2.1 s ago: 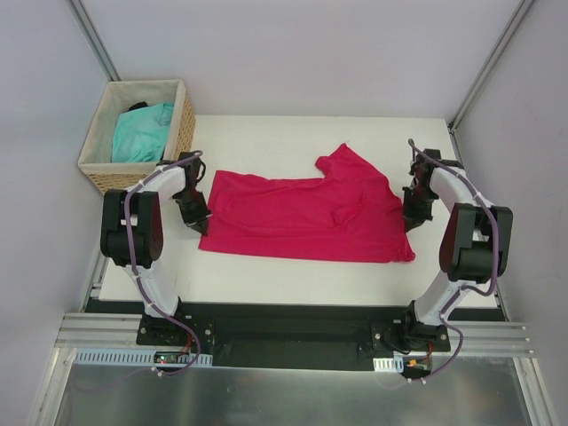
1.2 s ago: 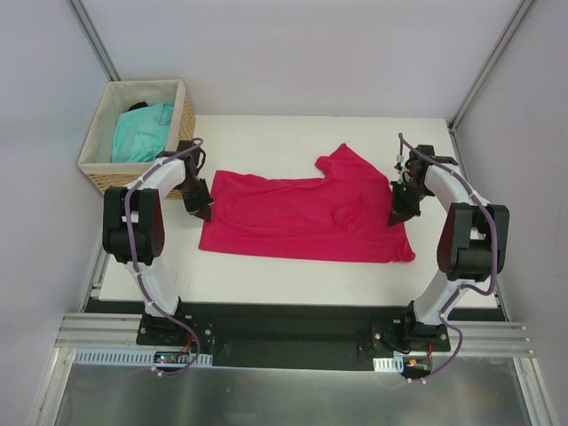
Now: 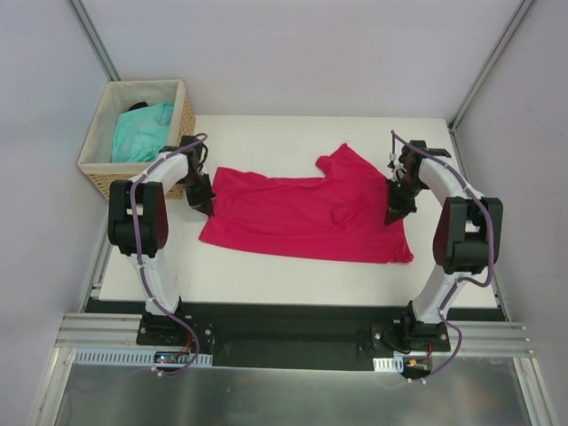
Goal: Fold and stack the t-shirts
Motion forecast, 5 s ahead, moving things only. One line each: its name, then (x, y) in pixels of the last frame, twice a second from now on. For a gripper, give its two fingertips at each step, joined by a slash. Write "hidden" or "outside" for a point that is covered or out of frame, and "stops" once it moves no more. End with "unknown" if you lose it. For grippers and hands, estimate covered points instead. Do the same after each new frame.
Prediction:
magenta t-shirt: (314, 216) (312, 215) (310, 215) (310, 215) (310, 215) (310, 215) (310, 216) (310, 216) (310, 218) (313, 227) (314, 233)
robot's left gripper: (211, 215)/(212, 214) (206, 216)/(207, 216) (193, 218)/(211, 212) (207, 221)/(208, 221) (211, 225)/(212, 225) (210, 232)/(211, 232) (210, 237)/(211, 236) (209, 239)/(210, 238) (209, 239)/(210, 238) (207, 248)/(208, 248) (202, 268)/(203, 267)
robot's right gripper: (386, 224)/(386, 224) (383, 230)/(383, 230) (384, 232)/(384, 232) (382, 240)/(382, 240) (398, 247)/(398, 247) (397, 256)/(397, 256) (397, 249)/(397, 249) (401, 239)/(401, 239) (386, 249)/(386, 249) (391, 260)/(391, 260) (396, 273)/(396, 273)

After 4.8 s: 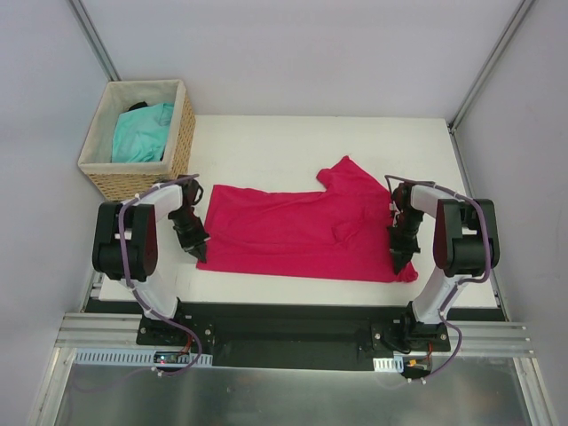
robot's left gripper: (203, 262)/(204, 261) (200, 266)/(201, 265) (194, 221)/(204, 218) (205, 194)/(218, 190) (208, 185)/(220, 181) (211, 181)/(222, 176) (211, 178)/(222, 174) (211, 178)/(221, 174) (213, 178)/(220, 175) stops
robot's right gripper: (396, 272)/(396, 272) (397, 264)/(397, 264) (399, 219)/(404, 220) (375, 185)/(382, 186) (367, 181)/(373, 182) (369, 173)/(375, 174) (369, 176)/(375, 177) stops

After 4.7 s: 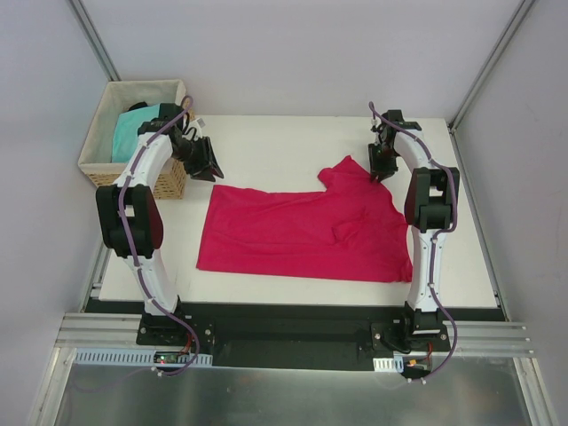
robot's left gripper: (216, 178)/(223, 175) (217, 178)/(223, 175) (217, 177)/(223, 174) (217, 177)/(223, 174) (216, 178)/(223, 175) (208, 196)/(221, 190) (210, 192)/(222, 187) (209, 183)/(221, 179) (208, 187)/(220, 183) (212, 186)/(217, 184) (213, 186)/(221, 184)

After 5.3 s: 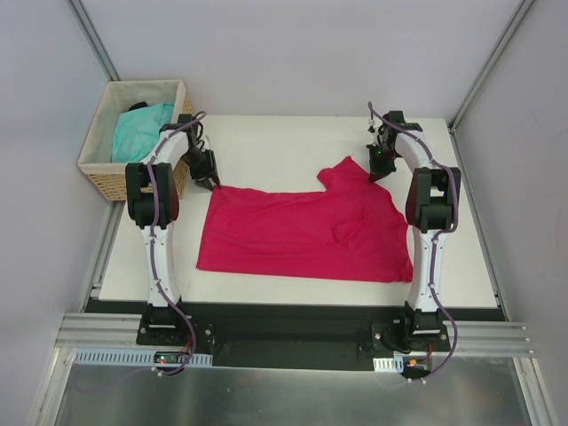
magenta t-shirt: (314, 233) (314, 233) (314, 232) (312, 228) (311, 229) (310, 231) (307, 236) (306, 241) (305, 246) stops
robot's left gripper: (214, 189)/(221, 187) (217, 189)/(218, 189) (216, 183)/(217, 183) (216, 177)/(217, 176) (214, 176)/(215, 176) (214, 180)/(215, 179) (208, 183)/(209, 182) (203, 196)/(204, 195) (199, 211)/(200, 210) (194, 224)/(195, 224) (193, 231)/(194, 230)
robot's right gripper: (371, 181)/(371, 181) (371, 181)/(371, 181) (378, 179)/(378, 179) (382, 169)/(382, 169) (383, 175)/(383, 175) (384, 186)/(384, 186) (388, 201)/(388, 201) (395, 211)/(395, 211) (397, 232)/(397, 232) (395, 249)/(395, 249) (395, 261)/(395, 261)

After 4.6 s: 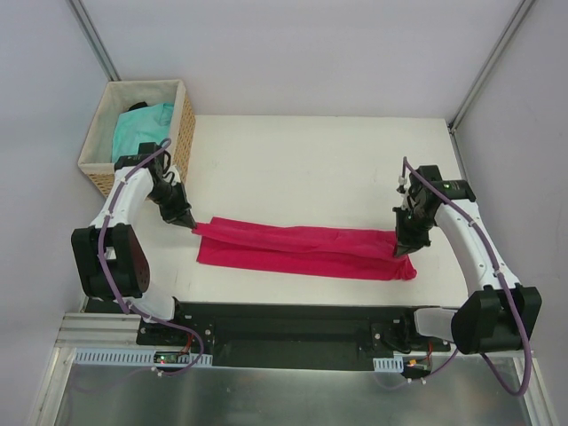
robot's left gripper: (194, 227)/(195, 226) (193, 234)/(194, 234) (192, 231)/(193, 231) (192, 233)/(193, 233) (190, 238)/(193, 237) (186, 235)/(190, 233) (183, 209)/(190, 206) (206, 187)/(206, 187) (206, 235)/(207, 234) (229, 245)/(230, 245) (218, 246)/(219, 246)
robot's right gripper: (395, 255)/(395, 255) (393, 264)/(393, 264) (392, 270)/(392, 270) (397, 272)/(397, 272) (396, 266)/(396, 266) (396, 265)/(396, 265) (396, 263)/(414, 265) (396, 234)/(396, 234) (382, 239)/(382, 239) stops

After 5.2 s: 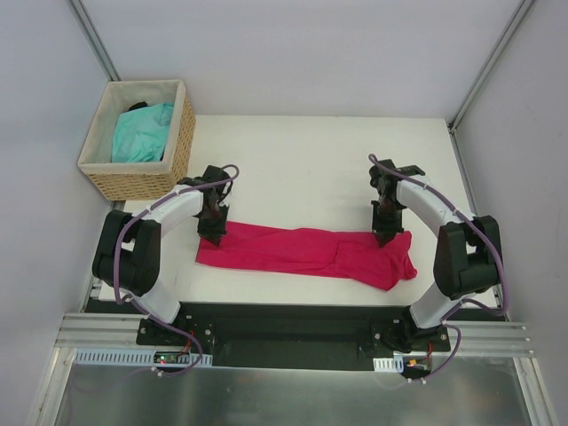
magenta t-shirt: (312, 252) (312, 250) (311, 248) (305, 234) (298, 223) (294, 222) (294, 221) (294, 221) (298, 219) (304, 217) (309, 215)
robot's left gripper: (218, 244)/(219, 244) (224, 242)/(225, 242) (230, 243)/(231, 243) (230, 248)/(231, 248) (236, 252)/(236, 252) (235, 254)/(236, 254) (235, 236)/(236, 236) (245, 175)/(246, 175) (247, 152)/(248, 152) (246, 138)/(247, 138) (245, 134)/(245, 134)
robot's right gripper: (381, 246)/(381, 246) (373, 258)/(373, 258) (371, 242)/(371, 242) (367, 214)/(367, 214) (351, 184)/(351, 184) (335, 178)/(335, 178) (371, 170)/(371, 170) (350, 182)/(350, 182) (340, 183)/(340, 183) (349, 186)/(349, 186) (369, 185)/(369, 185)

